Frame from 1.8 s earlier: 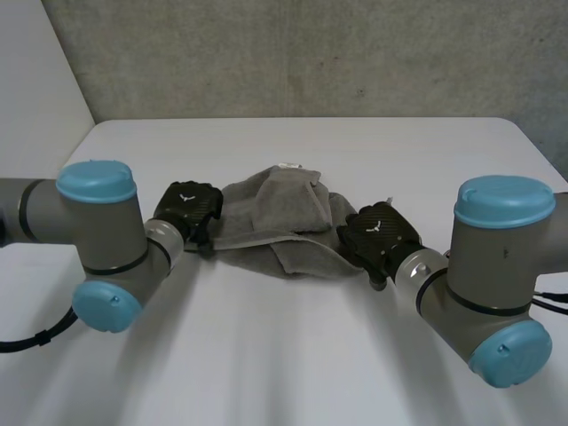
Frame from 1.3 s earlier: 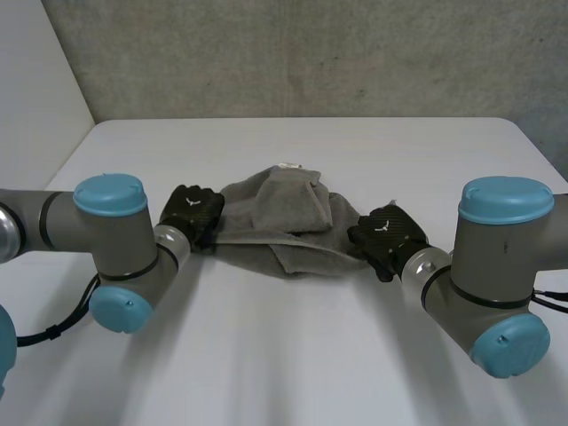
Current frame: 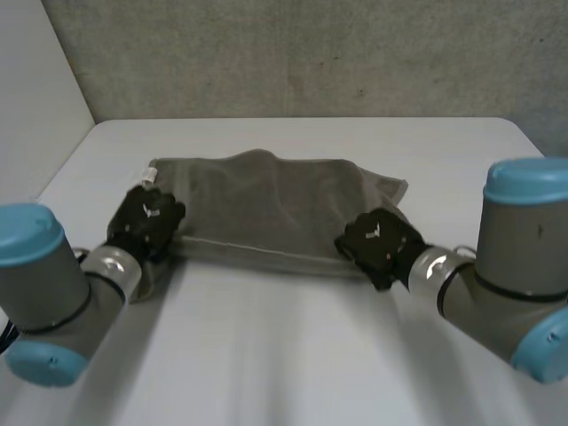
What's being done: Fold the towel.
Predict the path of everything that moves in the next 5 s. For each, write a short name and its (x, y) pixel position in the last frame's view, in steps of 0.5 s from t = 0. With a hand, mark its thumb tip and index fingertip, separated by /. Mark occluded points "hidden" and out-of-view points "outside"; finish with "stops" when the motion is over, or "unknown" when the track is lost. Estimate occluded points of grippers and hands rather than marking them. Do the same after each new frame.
gray towel: (271, 216) (271, 220) (271, 223) (271, 224) (271, 225) (274, 202) (275, 238) (284, 240) (284, 243) stops
left robot hand: (169, 248)/(179, 226) (153, 253)/(163, 231) (141, 253)/(152, 231) (133, 250)/(143, 228) (127, 248)/(138, 225) (87, 189)/(100, 163) (78, 222)/(92, 197) (124, 216)/(138, 195) (145, 209)/(157, 189) (106, 201)/(130, 142) (121, 296)/(142, 243)
right robot hand: (379, 283)/(342, 249) (399, 284)/(370, 247) (406, 276)/(377, 236) (405, 262)/(371, 219) (396, 255)/(364, 219) (470, 195)/(448, 172) (501, 191)/(479, 167) (450, 199)/(431, 175) (431, 208)/(416, 184) (440, 185)/(423, 116) (446, 287)/(421, 237)

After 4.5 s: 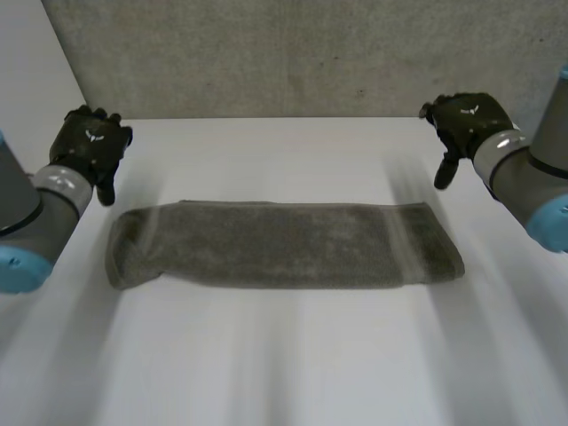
gray towel: (284, 245) (284, 245) (286, 244) (303, 242) (310, 244) (314, 246) (330, 246) (377, 254) (343, 257) (301, 260) (299, 260)
left robot hand: (106, 201)/(130, 142) (121, 296)/(142, 243) (125, 287)/(140, 244) (120, 283)/(135, 237) (135, 288)/(150, 244) (144, 285)/(157, 254) (134, 282)/(147, 252) (136, 279)/(147, 225) (143, 255)/(152, 195) (154, 241)/(160, 180) (180, 251)/(189, 189)
right robot hand: (440, 185)/(423, 116) (446, 287)/(421, 237) (456, 277)/(434, 245) (488, 266)/(468, 234) (501, 267)/(481, 235) (507, 266)/(486, 234) (522, 263)/(502, 232) outside (456, 191)/(435, 153) (293, 224)/(259, 169) (371, 281)/(344, 241)

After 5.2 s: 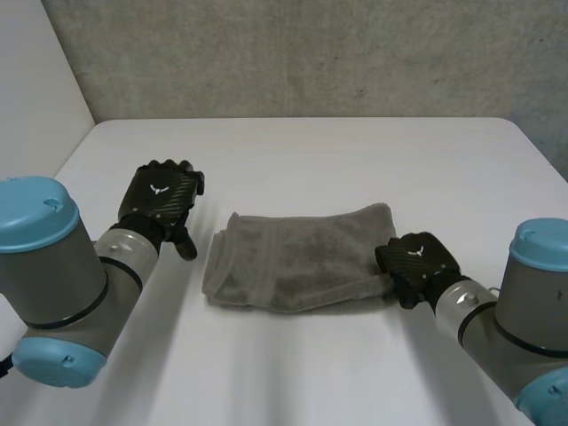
gray towel: (300, 260) (265, 261) (257, 264) (256, 266) (254, 268) (254, 268) (253, 268) (250, 268) (270, 210) (309, 207) (321, 267)
left robot hand: (190, 256)/(201, 193) (174, 237)/(179, 173) (214, 231)/(218, 168) (221, 252)/(227, 190) (210, 257)/(218, 192) (192, 175)/(195, 100) (186, 164)/(182, 88) (179, 161)/(175, 86) (164, 152)/(159, 76) (158, 149)/(153, 72) (156, 146)/(156, 93)
right robot hand: (406, 303)/(382, 268) (274, 301)/(240, 262) (300, 274)/(268, 203) (311, 269)/(284, 192) (314, 257)/(293, 180) (385, 177)/(375, 86) (401, 172)/(397, 85) (317, 228)/(302, 175) (289, 148)/(269, 124) (328, 132)/(297, 88) (335, 249)/(297, 186)

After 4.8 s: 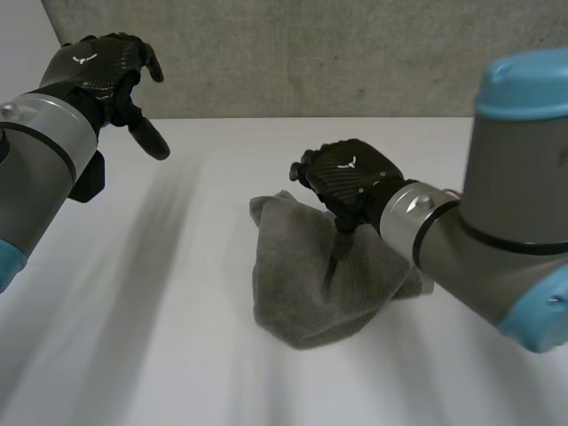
gray towel: (327, 271) (311, 262) (240, 186) (247, 242) (260, 281) (298, 258) (312, 248) (312, 248) (312, 248) (313, 247) (314, 240)
left robot hand: (163, 155)/(160, 80) (142, 129)/(149, 116) (130, 114)/(138, 100) (132, 117)/(140, 103) (137, 122)/(144, 101) (150, 140)/(151, 80) (151, 135)/(154, 97) (153, 136)/(157, 106) (162, 149)/(162, 93) (178, 164)/(177, 92) (221, 191)/(226, 145)
right robot hand: (339, 255)/(293, 177) (327, 238)/(304, 201) (318, 241)/(284, 193) (306, 263)/(275, 223) (304, 275)/(273, 235) (336, 254)/(296, 181) (378, 201)/(354, 107) (402, 171)/(393, 73) (411, 170)/(403, 74) (419, 182)/(409, 88) (418, 242)/(401, 157)

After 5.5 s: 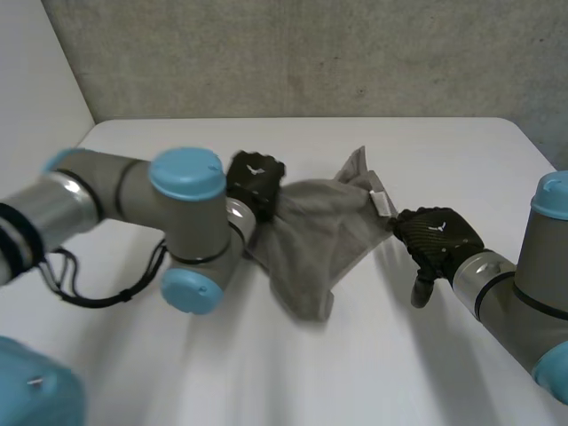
gray towel: (315, 233) (282, 244) (248, 256) (248, 256) (248, 256) (239, 252) (220, 259) (231, 266) stops
left robot hand: (264, 217)/(276, 197) (238, 220)/(250, 189) (212, 222)/(225, 182) (230, 230)/(246, 207) (225, 243)/(243, 204) (202, 214)/(212, 193) (164, 220)/(173, 198) (164, 242)/(173, 219) (158, 253)/(170, 228) (155, 259)/(168, 233) (152, 244)/(164, 218)
right robot hand: (418, 303)/(392, 226) (402, 306)/(372, 232) (387, 309)/(351, 237) (389, 313)/(353, 241) (389, 313)/(353, 241) (380, 279)/(347, 212) (366, 258)/(339, 206) (355, 244)/(335, 195) (345, 240)/(331, 196) (344, 230)/(334, 197) (344, 212)/(334, 193)

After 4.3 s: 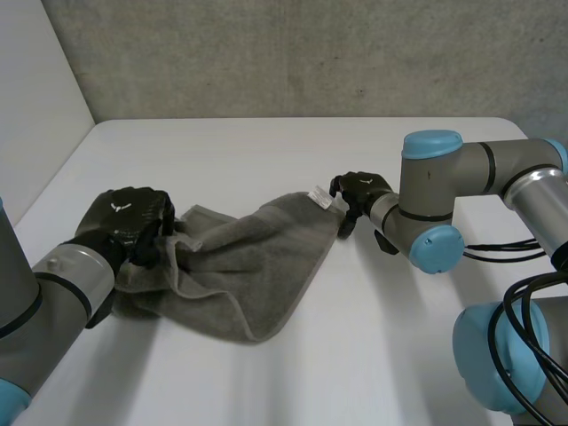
gray towel: (231, 266) (231, 266) (223, 259) (237, 203) (255, 134) (260, 64) (272, 167) (282, 215) (280, 226) stops
left robot hand: (154, 259)/(168, 233) (155, 259)/(169, 233) (148, 221)/(157, 194) outside outside outside (114, 233)/(117, 213) (88, 209)/(80, 188) (119, 190)/(113, 172) (145, 193)/(135, 156) (134, 225)/(134, 176)
right robot hand: (343, 234)/(333, 193) (345, 223)/(335, 203) (343, 195)/(333, 177) outside outside outside (463, 220)/(455, 201) (519, 195)/(521, 174) (464, 179)/(468, 160) (431, 178)/(437, 130) (433, 217)/(423, 161)

